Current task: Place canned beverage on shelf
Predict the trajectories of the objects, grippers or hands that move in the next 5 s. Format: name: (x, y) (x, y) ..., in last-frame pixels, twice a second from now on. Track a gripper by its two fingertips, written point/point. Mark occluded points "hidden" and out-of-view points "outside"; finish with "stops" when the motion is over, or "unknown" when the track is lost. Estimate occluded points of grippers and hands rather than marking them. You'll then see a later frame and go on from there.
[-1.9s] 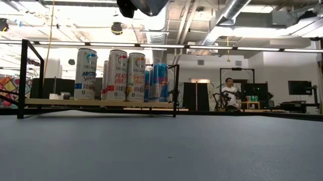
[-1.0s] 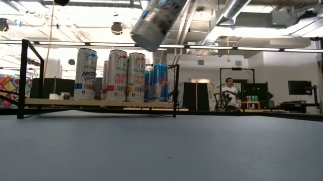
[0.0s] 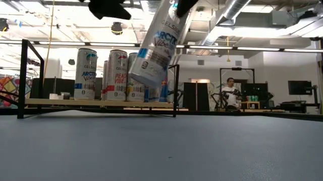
silver Celsius Arctic Vibe can: (161, 37) (160, 36) (155, 35) (153, 34) (158, 16) (148, 4) (139, 3) (138, 2) (139, 2) (138, 2) (141, 6)
left gripper: (131, 18)/(129, 0) (156, 19)/(158, 0) (163, 26)/(170, 8) (165, 31)/(175, 18) (164, 4)/(169, 0) outside outside outside outside outside (121, 0)/(124, 0)
right gripper: (170, 17)/(179, 18) (170, 14)/(179, 14) (168, 12)/(176, 11) (167, 11)/(174, 9) outside outside outside outside (145, 2)/(144, 0) (151, 1)/(145, 0) (148, 8)/(142, 0)

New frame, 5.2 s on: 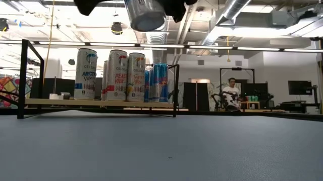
silver Celsius Arctic Vibe can: (144, 8) (149, 16) (145, 28) (143, 30) stops
left gripper: (121, 0)/(124, 0) (115, 5)/(121, 0) (122, 7)/(124, 0) (121, 10)/(123, 0) (123, 13)/(122, 0) (126, 21)/(122, 0) (126, 20)/(122, 0) (126, 20)/(122, 0) (126, 20)/(122, 0) stops
right gripper: (143, 14)/(139, 0) (145, 28)/(141, 12) (150, 52)/(145, 42) (149, 53)/(144, 43) (151, 55)/(146, 46) (151, 54)/(146, 44) (149, 49)/(144, 38) stops

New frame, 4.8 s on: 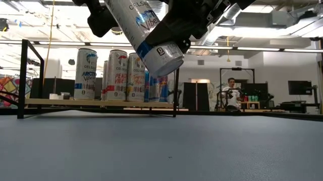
silver Celsius Arctic Vibe can: (143, 31) (142, 31) (146, 29) (144, 31) (142, 35) (143, 37) (140, 41) (130, 45) (112, 45) (90, 53) (84, 61)
left gripper: (126, 22)/(122, 0) (126, 24)/(122, 0) (129, 17)/(125, 0) (128, 21)/(124, 0) (125, 28)/(123, 0) (123, 29)/(124, 2) (120, 30)/(121, 7) (111, 28)/(114, 12) (100, 25)/(103, 15) (91, 34)/(87, 30) (89, 41)/(83, 41)
right gripper: (150, 51)/(145, 40) (150, 52)/(145, 41) (151, 48)/(145, 36) (151, 51)/(146, 39) (151, 54)/(146, 44) (153, 56)/(147, 46) (158, 60)/(157, 47) (180, 73)/(193, 53) (204, 82)/(230, 62) (206, 85)/(232, 68) (208, 86)/(234, 70)

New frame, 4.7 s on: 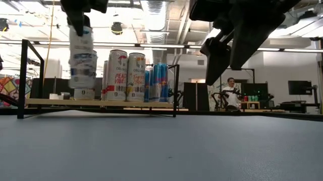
silver Celsius Arctic Vibe can: (82, 57) (85, 64) (88, 70) (88, 71) stops
left gripper: (87, 37)/(80, 36) (91, 43)/(84, 44) (94, 48)/(87, 50) (93, 49)/(88, 51) (94, 50)/(88, 52) (94, 50)/(89, 52) (93, 52)/(90, 55) (94, 47)/(95, 49) outside outside outside

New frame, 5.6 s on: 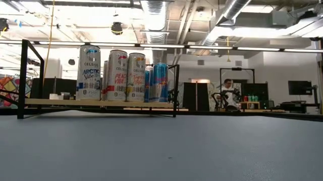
left gripper: outside (44, 6)/(30, 0) (37, 2)/(18, 0) (27, 3)/(10, 0) (25, 13)/(16, 3) (24, 18)/(20, 5) stops
right gripper: outside (266, 3)/(298, 0) (260, 20)/(285, 1) (264, 24)/(300, 0) (262, 37)/(297, 14) (262, 40)/(296, 18) stops

